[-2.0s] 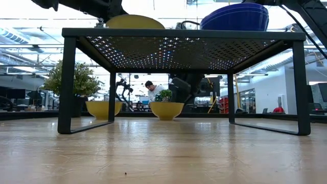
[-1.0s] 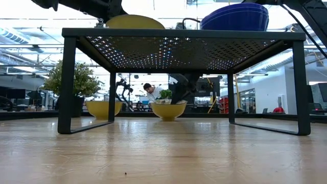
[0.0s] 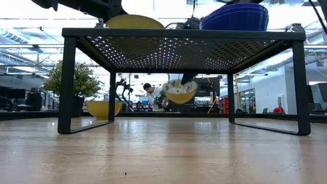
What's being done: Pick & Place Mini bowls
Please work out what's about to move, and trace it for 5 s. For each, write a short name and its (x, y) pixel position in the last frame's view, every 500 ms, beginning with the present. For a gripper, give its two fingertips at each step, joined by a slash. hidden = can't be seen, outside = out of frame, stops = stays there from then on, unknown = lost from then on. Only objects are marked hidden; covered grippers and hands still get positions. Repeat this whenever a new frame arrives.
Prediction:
yellow mini bowl with patterned interior: (180, 91) (194, 73) (205, 55) (205, 47) (202, 41) (194, 33) (187, 25) (184, 22) (182, 19) (179, 16) (173, 14)
robot's left gripper: (138, 23)/(139, 23) (138, 23)/(139, 23) (138, 22)/(139, 22) (139, 19)/(140, 18) outside (157, 22)/(160, 22) (162, 18)/(168, 18) (162, 24)/(168, 24) (162, 29)/(168, 28) (163, 24)/(169, 21) (163, 20)/(166, 19)
robot's right gripper: (186, 89)/(186, 89) (198, 70)/(198, 70) (208, 52)/(208, 52) (201, 42)/(201, 42) (199, 47)/(199, 47) (205, 24)/(205, 24) (201, 16)/(201, 16) (194, 18)/(194, 18) (194, 11)/(194, 11) (193, 8)/(193, 8) (192, 4)/(192, 4)

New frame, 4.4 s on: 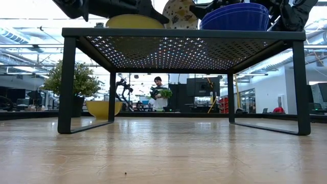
yellow mini bowl with patterned interior: (180, 16) (174, 14) (168, 13) (151, 5) (133, 5) (130, 8) (132, 8) (127, 9) (134, 16) (136, 25) (136, 25)
robot's left gripper: (163, 24)/(169, 21) (163, 20)/(168, 17) (162, 20)/(162, 20) (145, 8)/(145, 8) (132, 4)/(132, 4) (130, 18)/(130, 18) (138, 23)/(138, 22) (133, 26)/(133, 25) (134, 32)/(134, 31) (137, 37)/(134, 30) (133, 17)/(130, 11)
robot's right gripper: (193, 9)/(193, 9) (192, 5)/(192, 5) (188, 8)/(188, 8) (193, 15)/(194, 14) (198, 17)/(199, 17) (199, 19)/(199, 19) stops

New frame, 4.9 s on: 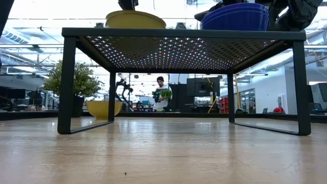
robot's left gripper: (135, 23)/(133, 18) (126, 8)/(123, 2) (98, 61)/(97, 61) (85, 88)/(90, 88) (84, 96)/(93, 97) (84, 96)/(93, 96) (82, 104)/(91, 105) (86, 105)/(94, 106) (88, 106)/(95, 107) (90, 104)/(97, 106) (92, 102)/(100, 103)

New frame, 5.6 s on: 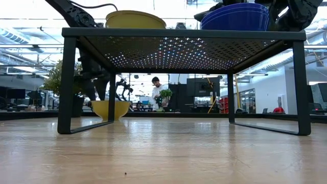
yellow mini bowl with patterned interior: (110, 110) (110, 110) (110, 110) (110, 110) (110, 110) (110, 110) (110, 110) (111, 110) (112, 110) (119, 105) (126, 77)
robot's left gripper: (95, 105)/(103, 103) (93, 110)/(101, 109) (94, 110)/(102, 109) (94, 110)/(101, 109) (94, 110)/(102, 109) (94, 110)/(101, 109) (94, 110)/(101, 109) (95, 109)/(100, 109) (99, 108)/(99, 108) (111, 100)/(111, 100) (119, 71)/(119, 71)

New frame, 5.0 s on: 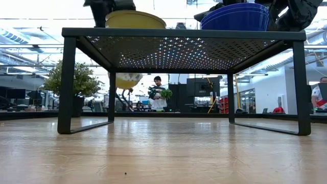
yellow mini bowl with patterned interior: (126, 77) (128, 49) (130, 30) (133, 2) (134, 2) (135, 9) (136, 14) (136, 18) (136, 18) (135, 14) (135, 17)
robot's left gripper: (119, 71)/(119, 71) (126, 38)/(126, 38) (128, 27)/(128, 26) (132, 4)/(132, 4) outside (134, 20)/(134, 20) (134, 26)/(134, 25) (133, 32)/(133, 32) (132, 30)/(132, 29) (131, 26)/(131, 25) (130, 28)/(131, 23)

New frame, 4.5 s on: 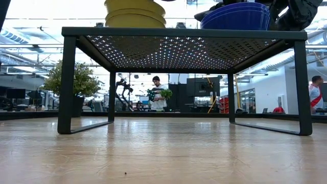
yellow mini bowl with patterned interior: (135, 14) (135, 17) (136, 20) stops
robot's left gripper: (131, 26)/(131, 25) (130, 28)/(131, 23) (126, 23)/(126, 18) (124, 2)/outside outside outside (79, 0)/outside (82, 18)/(83, 15) (92, 37)/(93, 35) (92, 50)/(92, 49) (92, 57)/(92, 56)

